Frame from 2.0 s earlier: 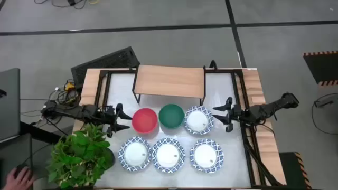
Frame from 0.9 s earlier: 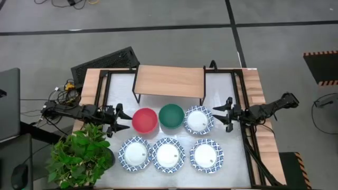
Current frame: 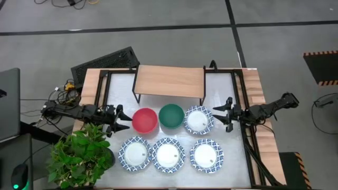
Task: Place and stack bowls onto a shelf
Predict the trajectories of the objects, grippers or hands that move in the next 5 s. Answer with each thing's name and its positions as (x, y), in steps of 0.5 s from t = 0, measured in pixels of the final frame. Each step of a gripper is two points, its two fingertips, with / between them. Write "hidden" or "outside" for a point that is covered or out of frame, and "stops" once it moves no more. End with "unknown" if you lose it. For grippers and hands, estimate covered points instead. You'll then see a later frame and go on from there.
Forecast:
robot's left gripper: (132, 120)/(130, 127) (133, 115)/(131, 119) (132, 109)/(131, 110) (131, 106)/(131, 108) (129, 101)/(127, 100) (118, 89)/(113, 90) (132, 99)/(133, 102) (135, 99)/(136, 103) stops
robot's right gripper: (212, 115)/(213, 108) (212, 115)/(213, 108) (212, 115)/(213, 109) (213, 114)/(212, 109) (217, 106)/(215, 103) (214, 105)/(215, 100) (198, 120)/(199, 116) (182, 124)/(180, 118) (181, 129)/(178, 124) (180, 127)/(178, 122) (180, 123)/(179, 122)

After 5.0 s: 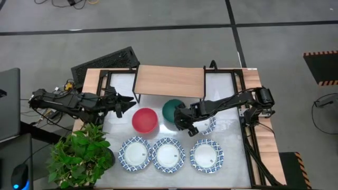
green bowl: (175, 111) (172, 110) (168, 110) (183, 87) (195, 68) stops
wooden shelf: (170, 83) (170, 83) (170, 83) (172, 77) stops
robot's right gripper: (180, 123)/(179, 122) (177, 123)/(177, 122) (176, 121)/(176, 120) (188, 96)/(188, 96) (196, 76)/(196, 76) (192, 80)/(192, 79) (191, 80)/(191, 77) (191, 76)/(192, 69) (185, 103)/(183, 95) (180, 123)/(176, 117) (180, 129)/(177, 123)

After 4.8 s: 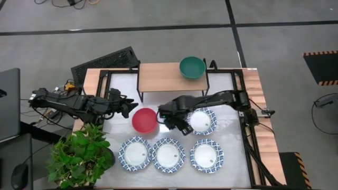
blue bowl: (174, 112) (174, 112) (178, 110) (190, 80) (203, 51) (193, 63) stops
robot's right gripper: (180, 128)/(176, 122) (178, 125)/(178, 122) (181, 124)/(181, 124) (189, 106)/(189, 106) (197, 67)/(198, 67) (190, 76)/(190, 76) (193, 77)/(193, 75) (188, 71)/(189, 64) (170, 103)/(166, 96) (162, 119)/(157, 114) (158, 128)/(153, 123)

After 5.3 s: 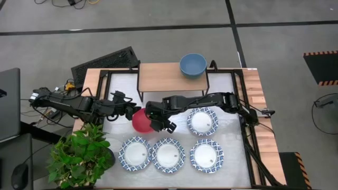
red bowl: (145, 120) (148, 118) (152, 115) (157, 113) (164, 110) (167, 107) (165, 107) (165, 110) stops
robot's right gripper: (157, 128)/(152, 123) (159, 128)/(154, 124) (159, 124)/(157, 122) (167, 125)/(166, 124) (172, 121)/(172, 120) (173, 120)/(173, 120) (169, 119)/(168, 119) (170, 122)/(170, 121) (171, 124)/(170, 122) stops

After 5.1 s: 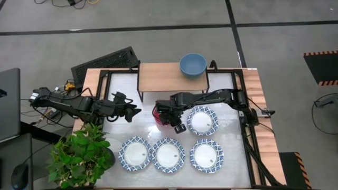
red bowl: (166, 113) (166, 113) (166, 114) (166, 115) (171, 102) (176, 88) (181, 77) (188, 67) (193, 60) stops
pink bowl: hidden hidden (167, 116) (166, 117) (171, 122) (176, 126) stops
robot's right gripper: (172, 125)/(170, 121) (172, 125)/(170, 120) (171, 128)/(169, 123) (171, 126)/(171, 126) (173, 124)/(172, 124) (175, 115)/(175, 114) (189, 70)/(189, 70) (190, 71)/(190, 71) (190, 73)/(190, 72) (190, 73)/(190, 68) (182, 94)/(181, 87)

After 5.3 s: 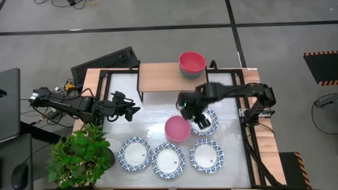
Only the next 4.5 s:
pink bowl: (177, 128) (178, 128) (179, 128) (180, 128) (174, 122) (185, 76) (192, 50) (192, 54) (192, 59) (192, 61)
blue patterned paper plate: (203, 121) (203, 121) (204, 121) (205, 120) (210, 120) stops
robot's right gripper: (192, 122)/(188, 116) (189, 140)/(185, 135) (191, 140)/(187, 135) (189, 137)/(188, 135) (181, 134)/(181, 134) (174, 87)/(174, 87) (192, 63)/(192, 63) (190, 66)/(190, 66) (189, 69)/(190, 67) (190, 66)/(191, 60)

